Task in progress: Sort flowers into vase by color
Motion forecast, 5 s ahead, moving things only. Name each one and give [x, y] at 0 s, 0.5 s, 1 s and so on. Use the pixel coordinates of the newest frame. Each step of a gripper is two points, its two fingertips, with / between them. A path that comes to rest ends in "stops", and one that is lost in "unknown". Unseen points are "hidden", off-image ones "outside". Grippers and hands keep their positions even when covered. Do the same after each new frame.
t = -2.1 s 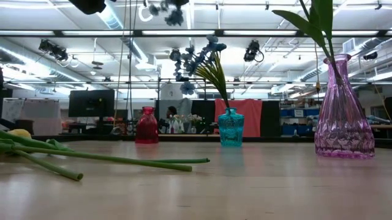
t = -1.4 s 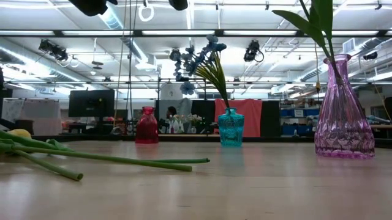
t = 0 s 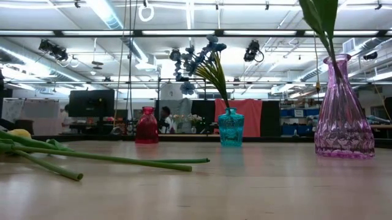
blue flower bunch: hidden [207, 1] [206, 3] [208, 3] hidden hidden hidden hidden hidden [187, 3] [196, 4]
robot's left gripper: outside outside outside outside outside outside [172, 2]/outside [192, 4]/outside outside outside outside
robot's right gripper: outside outside outside outside outside outside outside outside outside outside [206, 4]/[205, 11]

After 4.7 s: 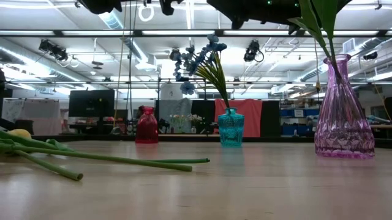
blue flower bunch: [187, 3] [202, 5] [213, 6] [216, 6] [233, 4] [238, 11] [233, 33] [228, 54] [224, 68] [226, 77] [227, 75]
blue flower bunch: [207, 75] [207, 75] [207, 75] [207, 75] [207, 75] [207, 75] [206, 77] [205, 79] [204, 80] [207, 80] [221, 74]
robot's left gripper: outside outside outside outside [195, 3]/outside [184, 30]/[183, 23] [173, 51]/[173, 44] [172, 54]/[172, 48] [171, 56]/[171, 51] [171, 57]/[171, 52] [170, 60]/[170, 56]
robot's right gripper: outside [204, 5]/[202, 15] [203, 6]/[202, 12] [204, 8]/[204, 9] outside [231, 32]/[231, 33] [225, 62]/[226, 63] [221, 83]/[221, 84] [219, 93]/[220, 94] stops

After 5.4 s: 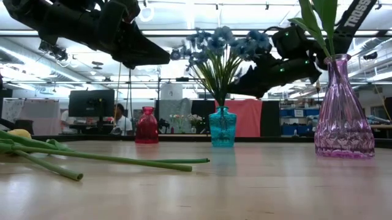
yellow tulip: [89, 151] [88, 151] [86, 151] [85, 151] [103, 86] [122, 31] [151, 15] [167, 5] [169, 2] [164, 1] [160, 1]
robot's left gripper: [170, 60]/[170, 55] [122, 89]/[108, 79] [88, 133]/[67, 134] [77, 160]/[57, 164] [79, 127]/[76, 127] [144, 19]/[143, 19] [169, 6]/[169, 5] [182, 9]/[182, 9] outside stops
robot's right gripper: [226, 87]/[226, 90] [252, 91]/[254, 95] [254, 87]/[256, 92] [254, 86]/[255, 91] [258, 84]/[261, 91] [265, 53]/[270, 59] [244, 4]/[245, 12] outside outside outside outside

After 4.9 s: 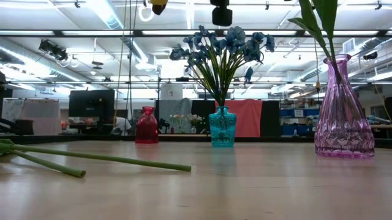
purple glass vase: [343, 112] [343, 112] [343, 112] [343, 112] [343, 112] [343, 112] [343, 112] [343, 112] [340, 112] [331, 113] [319, 114]
yellow tulip: [325, 43] [325, 43] [325, 43] [325, 43] [325, 43] [325, 43] [325, 43] [325, 43] [322, 44] [315, 47] [303, 52]
yellow tulip: [160, 1] hidden hidden hidden [277, 2] hidden [336, 3] [339, 10] [334, 21] [321, 32] [313, 38]
robot's right gripper: outside outside outside outside outside outside outside outside outside [306, 29]/[305, 30] [291, 44]/[290, 44]

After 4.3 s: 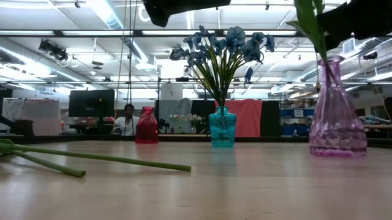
purple glass vase: [336, 112] [324, 114] [311, 115] [304, 116] stops
yellow tulip: [319, 45] [308, 50] [297, 55] [290, 57] stops
yellow tulip: [324, 29] [316, 36] [308, 42] [303, 47] [303, 48] [303, 48] [303, 48] [303, 48] [298, 48] stops
pink tulip: [67, 153] [67, 153] [67, 153] [67, 153] [67, 153] [67, 153] [69, 135] [86, 53] [126, 10] [126, 1] hidden
flower with thick green stem: [24, 157] [24, 157] [24, 157] [24, 157] [25, 157] [27, 157] [34, 157] [52, 153] [55, 158] stops
robot's left gripper: outside outside outside outside [95, 106]/[73, 104] [52, 151]/[22, 159] [23, 151]/[19, 151] [83, 61]/[81, 61] [148, 6]/[148, 7] outside outside
robot's right gripper: [315, 20]/[314, 21] [291, 42]/[291, 43] [295, 56]/[292, 57] [309, 40]/[303, 48] [321, 31]/[314, 42] [318, 36]/[313, 46] [320, 31]/[314, 42] outside outside outside outside

